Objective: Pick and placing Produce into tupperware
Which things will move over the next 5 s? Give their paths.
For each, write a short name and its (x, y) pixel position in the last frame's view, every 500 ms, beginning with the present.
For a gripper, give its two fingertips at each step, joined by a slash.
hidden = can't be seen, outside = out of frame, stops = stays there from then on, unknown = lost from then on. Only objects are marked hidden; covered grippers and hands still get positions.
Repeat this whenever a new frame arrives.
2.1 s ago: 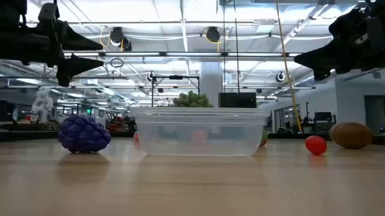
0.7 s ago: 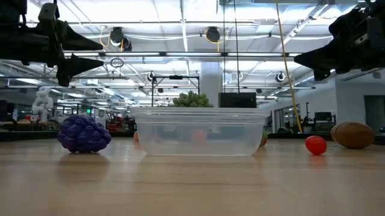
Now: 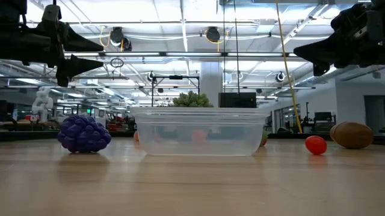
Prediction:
robot's left gripper: (103, 63)/(103, 48) (103, 62)/(103, 49) (103, 62)/(103, 50) (103, 62)/(103, 50) (103, 62)/(103, 50) (103, 62)/(103, 50) (103, 61)/(103, 49) (104, 61)/(103, 49) (103, 68)/(102, 58) (101, 76)/(101, 67) (101, 76)/(101, 67)
robot's right gripper: (294, 54)/(294, 54) (294, 43)/(294, 43) (295, 36)/(295, 36) outside outside (256, 31)/(254, 38) (284, 40)/(289, 47) (316, 61)/(330, 64) (323, 88)/(342, 90) (331, 105)/(359, 106) (330, 111)/(360, 113)

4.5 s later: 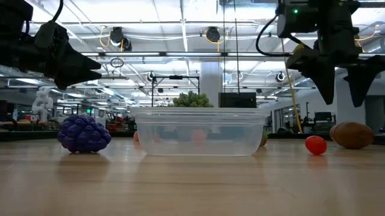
brown kiwi: (351, 136) (351, 136) (351, 136) (350, 135) (346, 135) (351, 136) (350, 135) (349, 135) (344, 135) (336, 133) (303, 119)
robot's right gripper: (331, 105)/(359, 106) (330, 111)/(360, 113) (340, 112)/(376, 112) (329, 112)/(364, 114) (334, 137)/(372, 141) (335, 140)/(373, 146) (328, 139)/(364, 145) (328, 139)/(363, 145) (326, 138)/(354, 144) (315, 135)/(341, 143) (283, 117)/(305, 131)

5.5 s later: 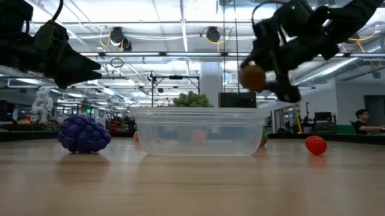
brown kiwi: (253, 78) (245, 59) (237, 40) (233, 16) (226, 4) (223, 17) (221, 38) (219, 59) (216, 82) (218, 104) (217, 109)
robot's right gripper: (237, 63)/(245, 86) (229, 30)/(229, 56) (229, 28)/(228, 53) outside/(218, 23) outside/(215, 6) (215, 49)/(218, 62) (207, 49)/(211, 66) (211, 72)/(215, 87) (202, 81)/(206, 94) (210, 111)/(214, 120) (208, 110)/(213, 120)

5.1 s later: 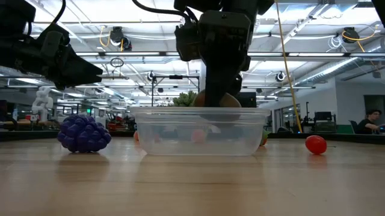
brown kiwi: (217, 109) (214, 110) (214, 116) (216, 125) (215, 130) stops
robot's right gripper: (207, 109)/(211, 119) (201, 107)/(205, 118) (208, 124)/(213, 132) (206, 124)/(210, 131) (203, 121)/(210, 132) (192, 102)/(199, 117) (183, 60)/(189, 76) (226, 71)/(231, 78) (258, 91)/(264, 95) (258, 112)/(267, 118) (249, 113)/(260, 120)

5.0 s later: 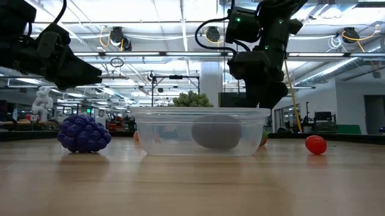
red strawberry with green leaves: (256, 137) (256, 137) (256, 137) (256, 137) (257, 137) (255, 136) (254, 136) (253, 136) (248, 128) (240, 114) (232, 100)
robot's right gripper: (249, 113)/(260, 120) (254, 140)/(266, 143) (253, 143)/(264, 146) (254, 143)/(264, 146) (254, 143)/(262, 145) (248, 127)/(256, 132) (251, 129)/(258, 134) (252, 141)/(259, 144) (253, 143)/(258, 145) (249, 132)/(254, 134) (227, 99)/(232, 105)

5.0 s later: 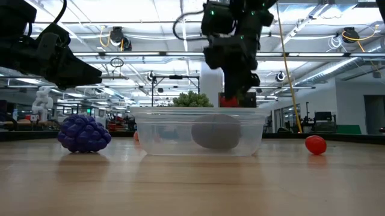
red strawberry with green leaves: (232, 100) (206, 53) (187, 20) (189, 32) (197, 88) (203, 98) (220, 109) stops
robot's right gripper: (227, 99)/(232, 105) (196, 41)/(200, 57) (179, 11)/(182, 29) (184, 31)/(187, 44) (193, 95)/(196, 103) (205, 105)/(207, 112) (219, 116)/(220, 122) stops

